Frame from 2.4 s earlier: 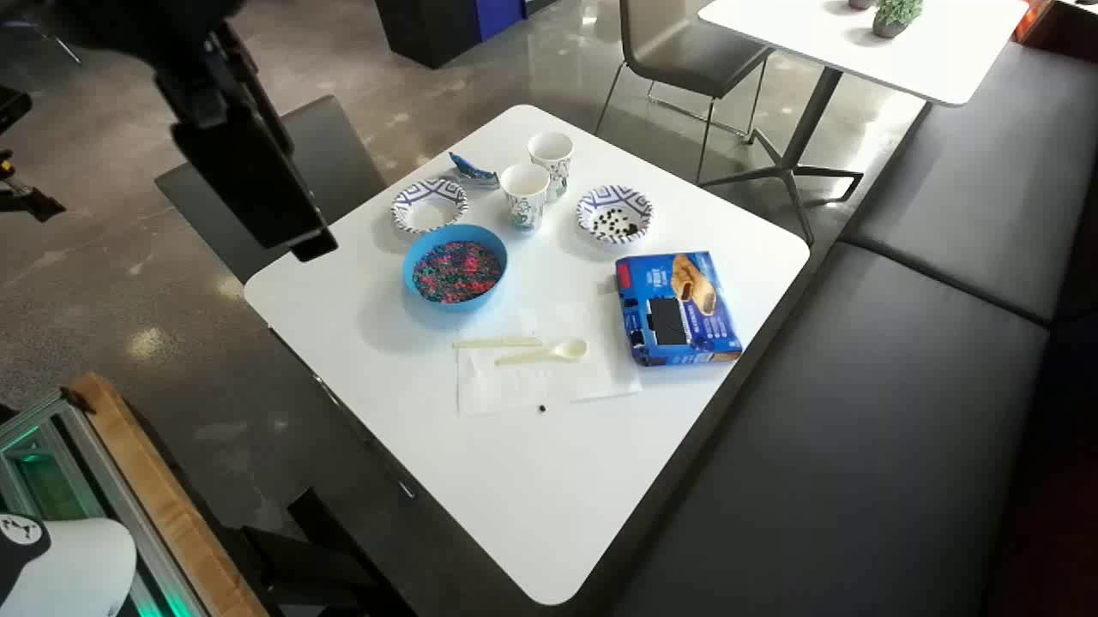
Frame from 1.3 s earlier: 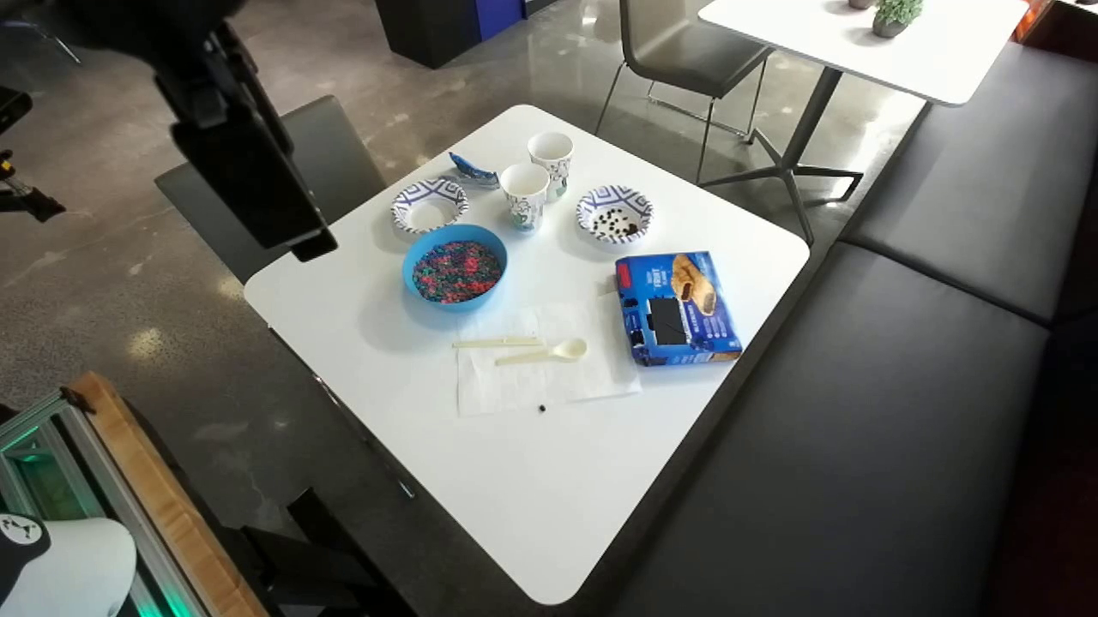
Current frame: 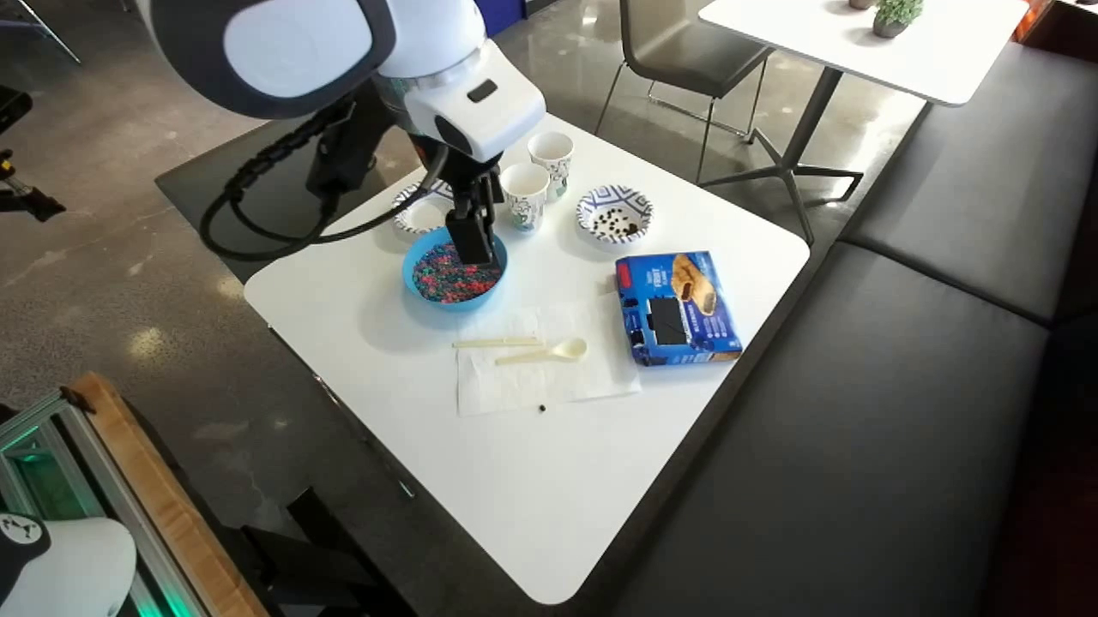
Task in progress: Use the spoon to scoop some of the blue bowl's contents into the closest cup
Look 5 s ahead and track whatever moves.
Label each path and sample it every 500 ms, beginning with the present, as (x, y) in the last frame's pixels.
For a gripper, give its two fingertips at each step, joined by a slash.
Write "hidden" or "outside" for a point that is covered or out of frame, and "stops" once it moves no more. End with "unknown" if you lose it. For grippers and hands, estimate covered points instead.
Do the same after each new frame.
gripper: (492, 266)/(496, 206) (535, 291)/(537, 239) (552, 308)/(550, 261) (551, 314)/(549, 268) (539, 344)/(540, 302) (551, 358)/(554, 315) (552, 370)/(552, 327) (553, 359)/(552, 332) (554, 351)/(553, 343) (555, 360)/(555, 353) (549, 352)/(549, 344)

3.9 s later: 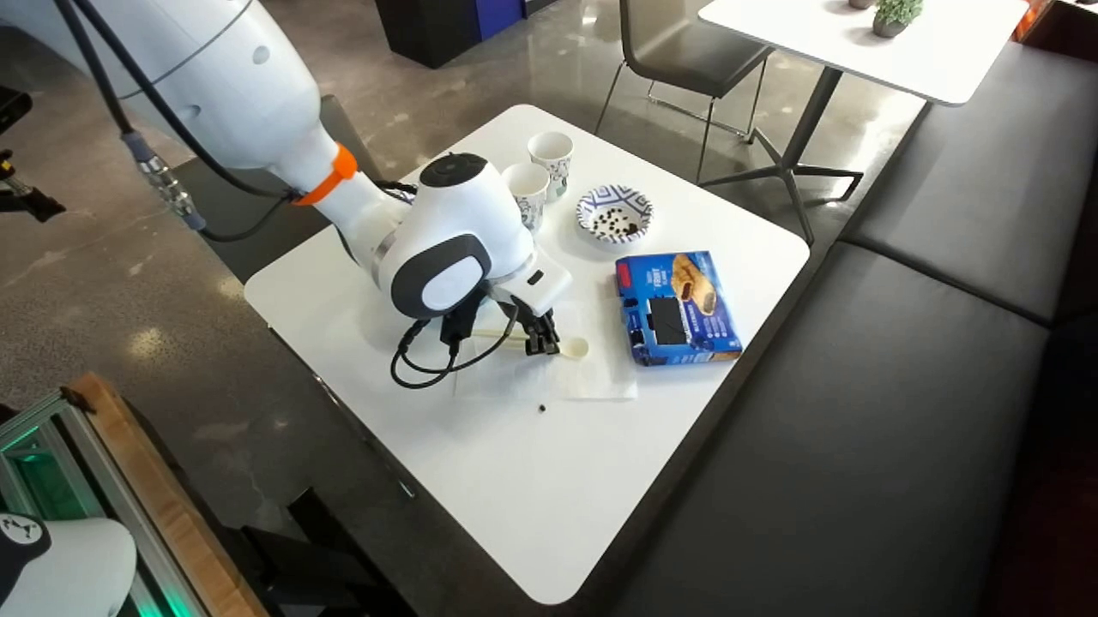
gripper: (553, 351)/(553, 343) (555, 358)/(555, 350) (550, 355)/(550, 347) (546, 341)/(545, 334) (561, 355)/(561, 348) (564, 364)/(564, 345) (539, 372)/(544, 327) (539, 374)/(545, 327) (535, 372)/(541, 325) (545, 372)/(551, 324) (549, 376)/(558, 329)

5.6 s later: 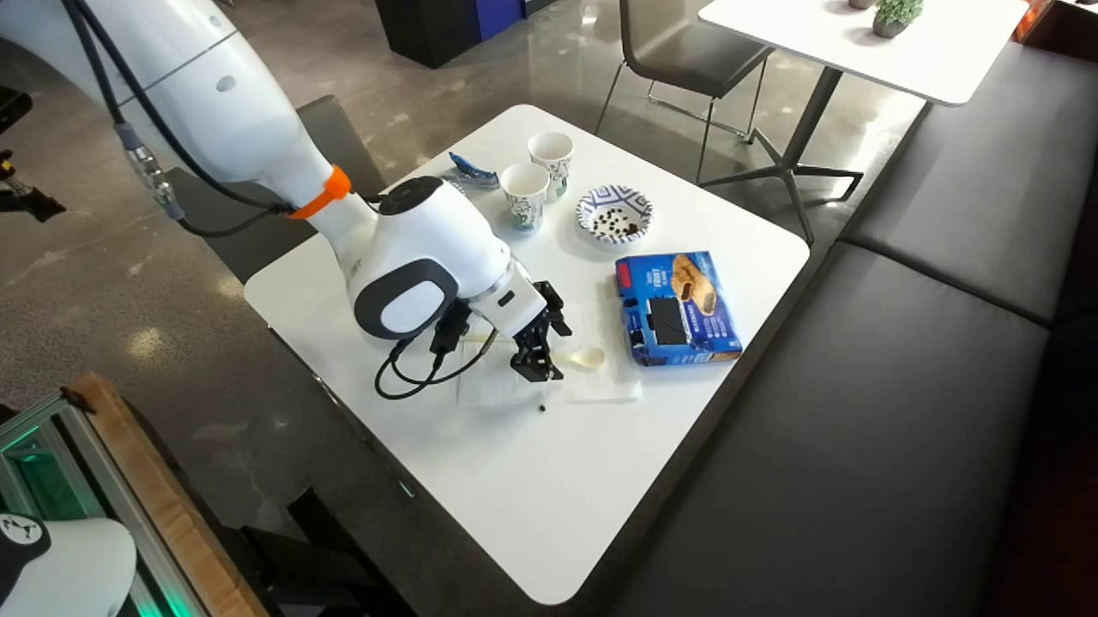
cream plastic spoon: (564, 360) (566, 359) (567, 357) (559, 350) (515, 315) (474, 301) (433, 290) (405, 273) (404, 262) (411, 269) (421, 279)
gripper: (557, 375)/(564, 336) (559, 368)/(563, 341) (563, 362)/(564, 354) (564, 354)/(564, 347) (516, 320)/(514, 314) (467, 295)/(463, 289) (437, 298)/(432, 294) (405, 272)/(400, 269) (409, 262)/(404, 259) (420, 269)/(415, 264) (427, 284)/(422, 279)

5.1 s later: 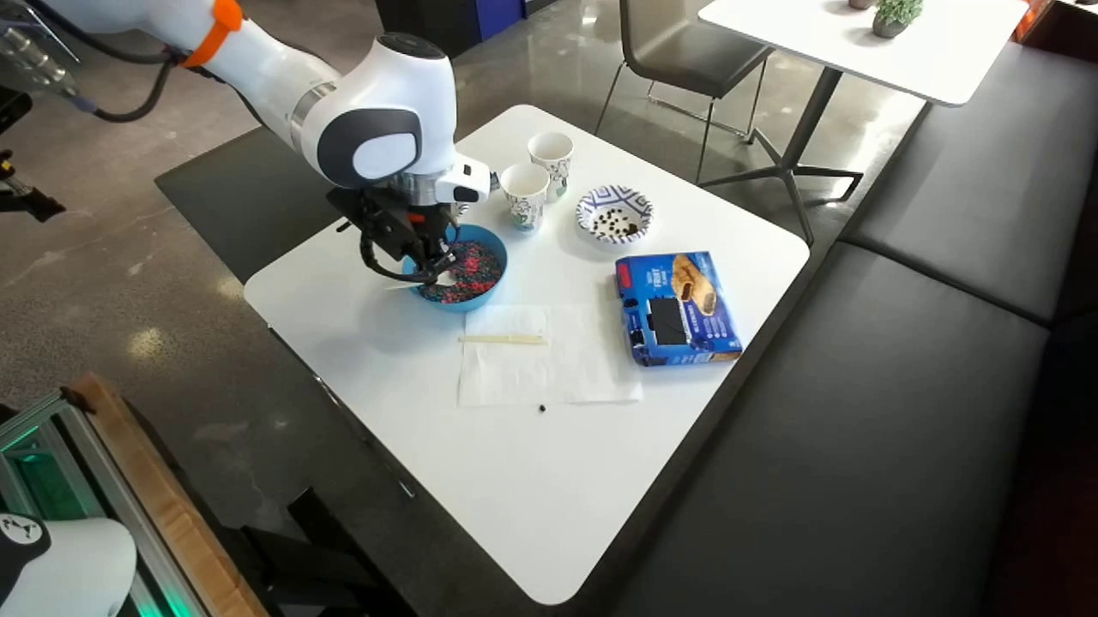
cream plastic spoon: (424, 281) (438, 278) (445, 279) (450, 281) (451, 285) (449, 287) (446, 288) (441, 277) (434, 245) (443, 236) (456, 199)
gripper: (431, 284)/(426, 280) (444, 279)/(439, 275) (456, 278)/(450, 275) (457, 281)/(451, 279) (455, 284)/(448, 283) (448, 286)/(441, 285) (443, 290)/(436, 288) (445, 271)/(438, 269) (437, 245)/(429, 244) (445, 239)/(438, 238) (459, 198)/(451, 198)

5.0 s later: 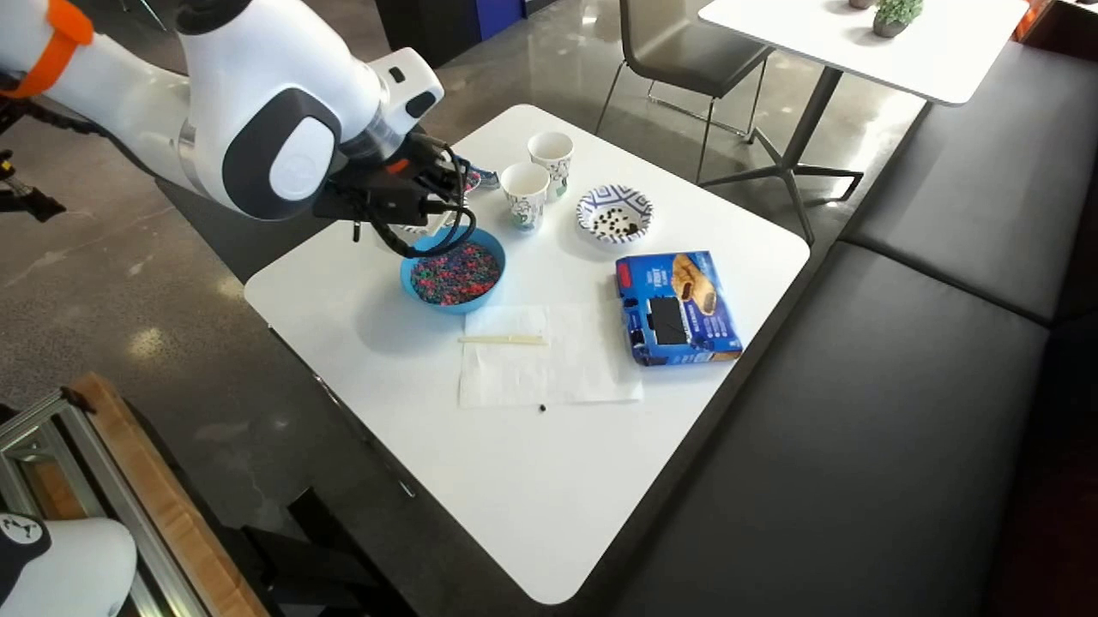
cream plastic spoon: (456, 199) (478, 179) (498, 167) (511, 169) (519, 180) (522, 185) (522, 185) (520, 183) (521, 182) (523, 178) (520, 171)
gripper: (459, 198)/(451, 198) (482, 179)/(475, 179) (501, 165)/(494, 165) (509, 170)/(502, 170) (516, 180)/(509, 179) (521, 187)/(514, 187) (522, 185)/(515, 186) (522, 186)/(515, 188) (522, 181)/(516, 183) (524, 177)/(518, 181) (522, 169)/(517, 174)

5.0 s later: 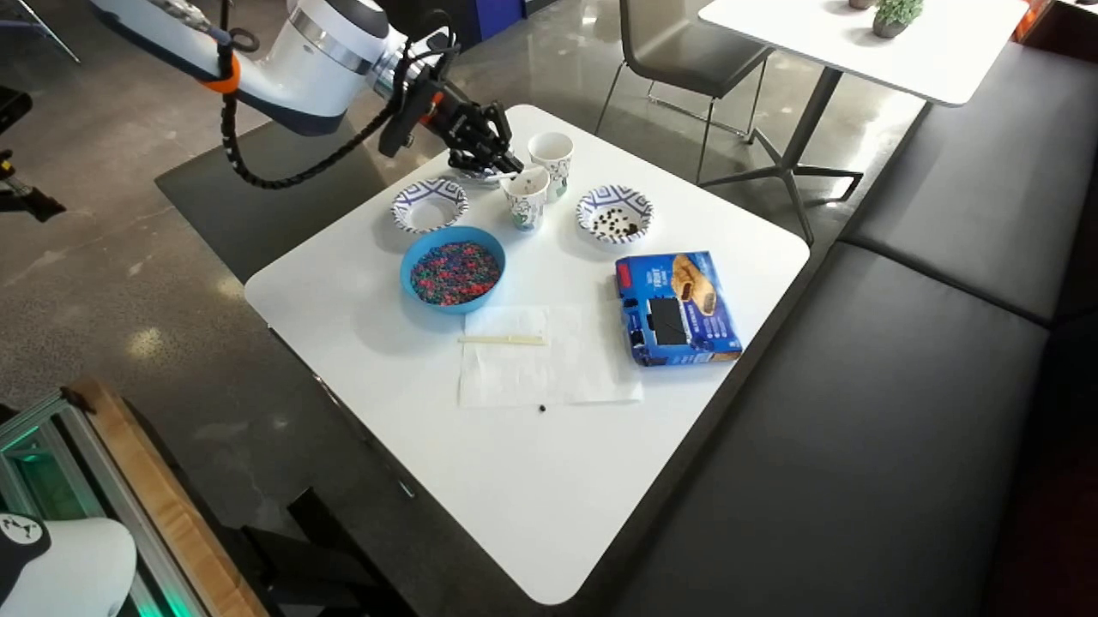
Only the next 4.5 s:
cream plastic spoon: (520, 171) (510, 160) (502, 199) (495, 241) (491, 242) (499, 248) (516, 286) (533, 316) (552, 341) (566, 351)
gripper: (522, 169)/(517, 174) (511, 159)/(507, 165) (505, 174)/(500, 178) (500, 235)/(493, 236) (495, 239)/(489, 239) (503, 246)/(496, 245) (515, 286)/(508, 283) (530, 313)/(524, 310) (548, 342)/(542, 339) (571, 348)/(558, 338)

